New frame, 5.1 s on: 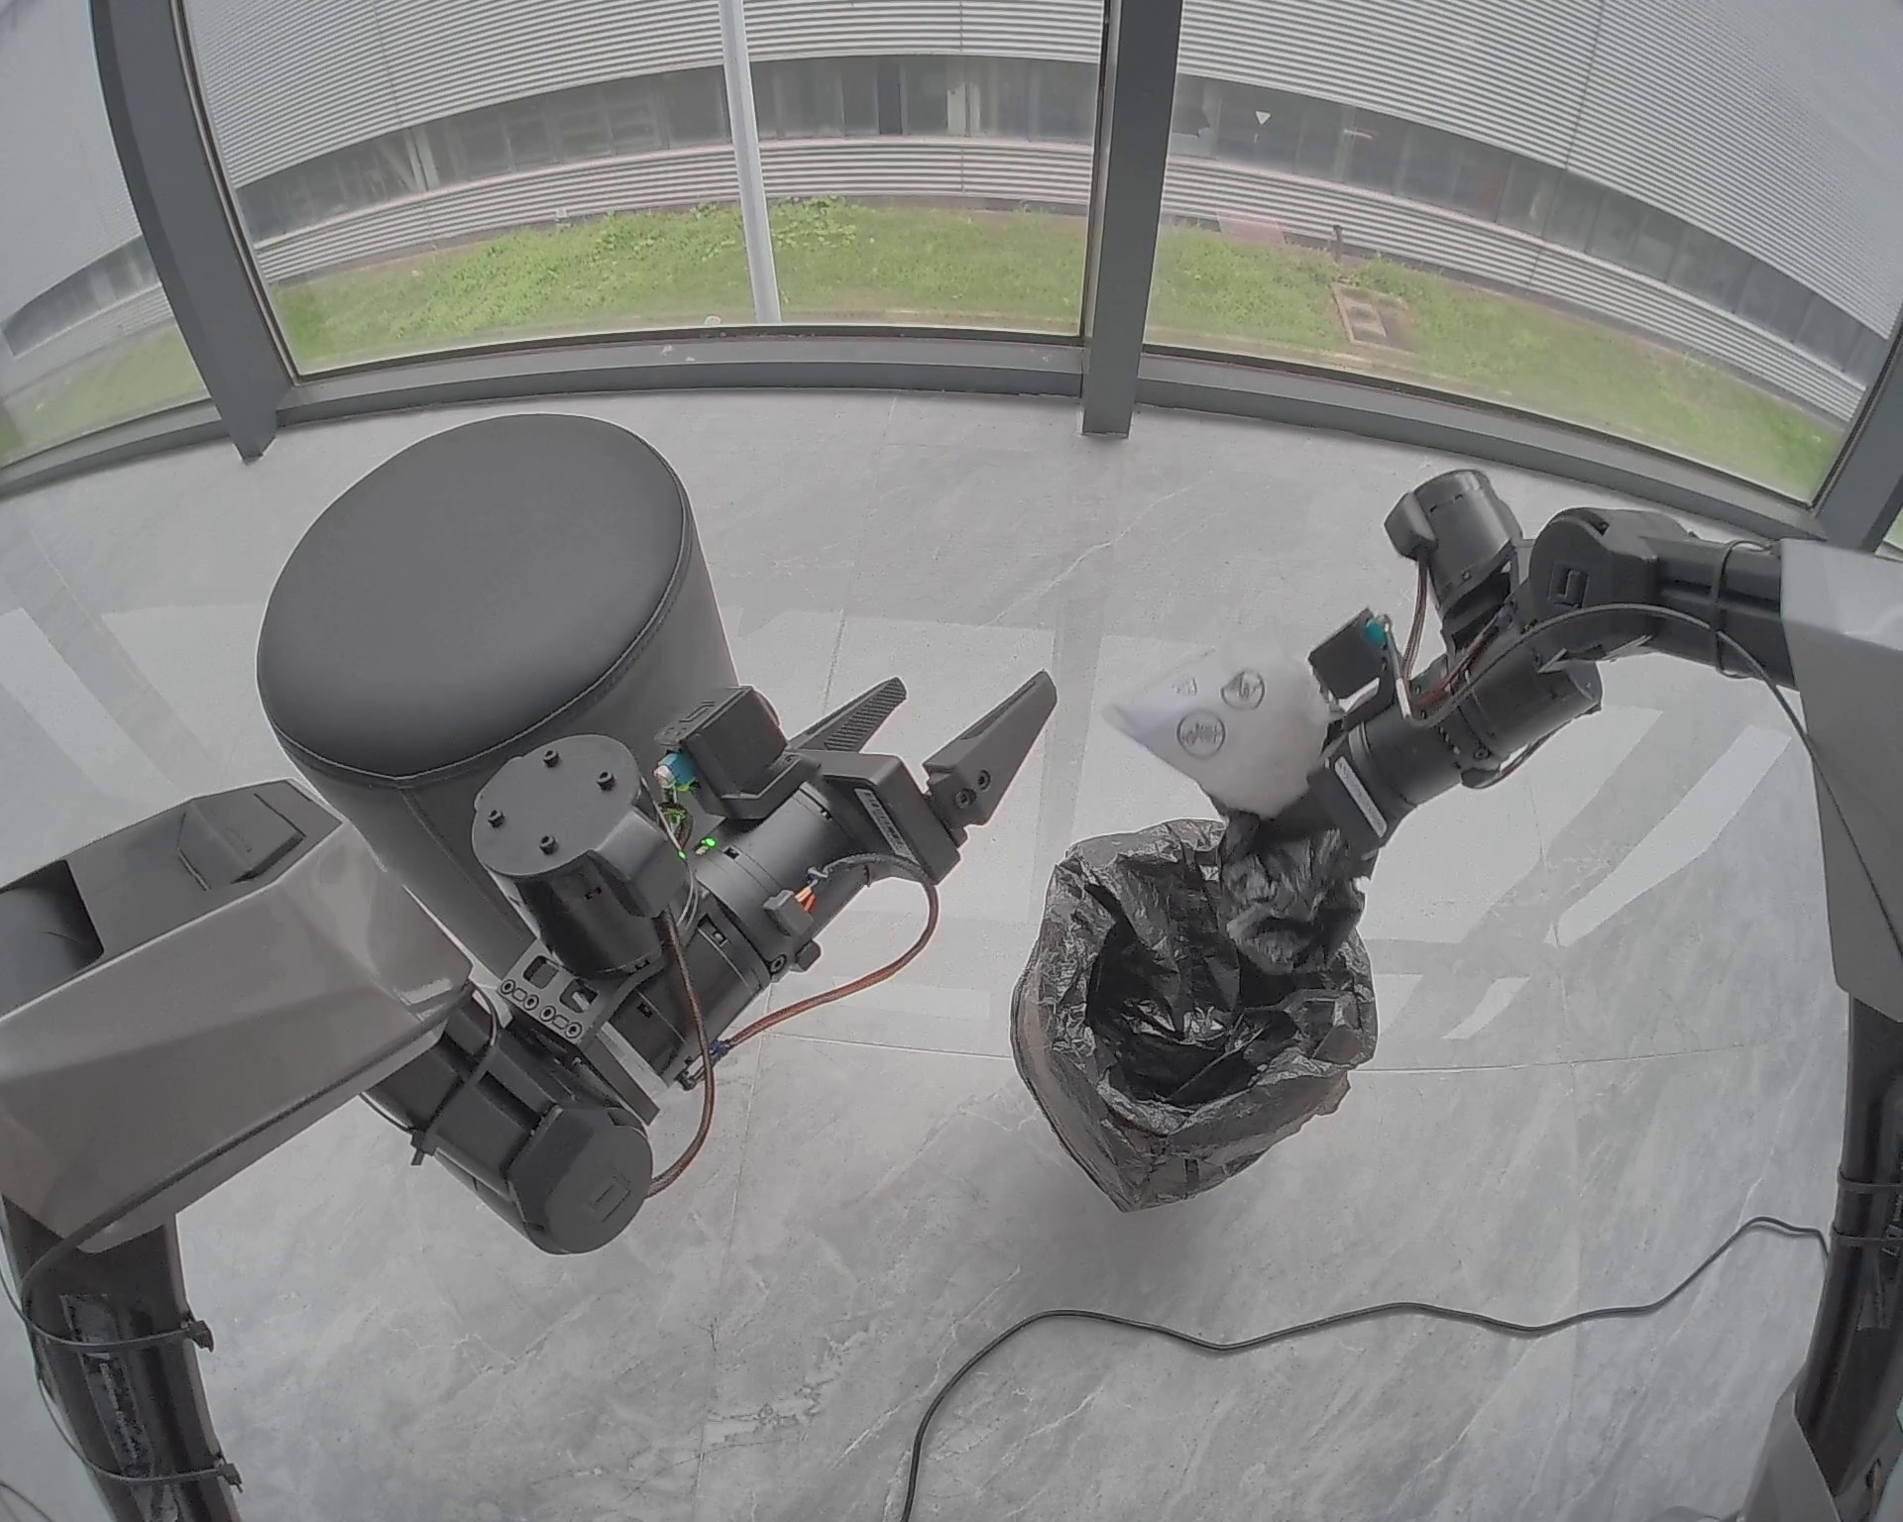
crumpled black plastic wad: (1290, 898) (1228, 1005) (1197, 1047) (1194, 1056) stops
white printed plastic packet: (1228, 731) (1145, 886) (1167, 937) (1175, 960) (1176, 974) stops
robot's left gripper: (900, 684)/(1040, 680) (817, 699)/(950, 689) (804, 732)/(933, 723) (823, 743)/(954, 737) (798, 759)/(929, 752) (787, 749)/(919, 742) (711, 730)/(854, 737) (342, 745)/(443, 752) (104, 916)/(152, 962) (61, 1166)/(161, 1222) (103, 1308)/(234, 1363)
robot's right gripper: (1266, 827)/(1273, 819) (1207, 958)/(1221, 939) (1191, 991)/(1251, 904) (1184, 949)/(1195, 932) (1147, 972)/(1149, 968) (1197, 858)/(1199, 854) (1599, 803)/(1601, 800) outside outside outside (1844, 1237)/(1849, 1233)

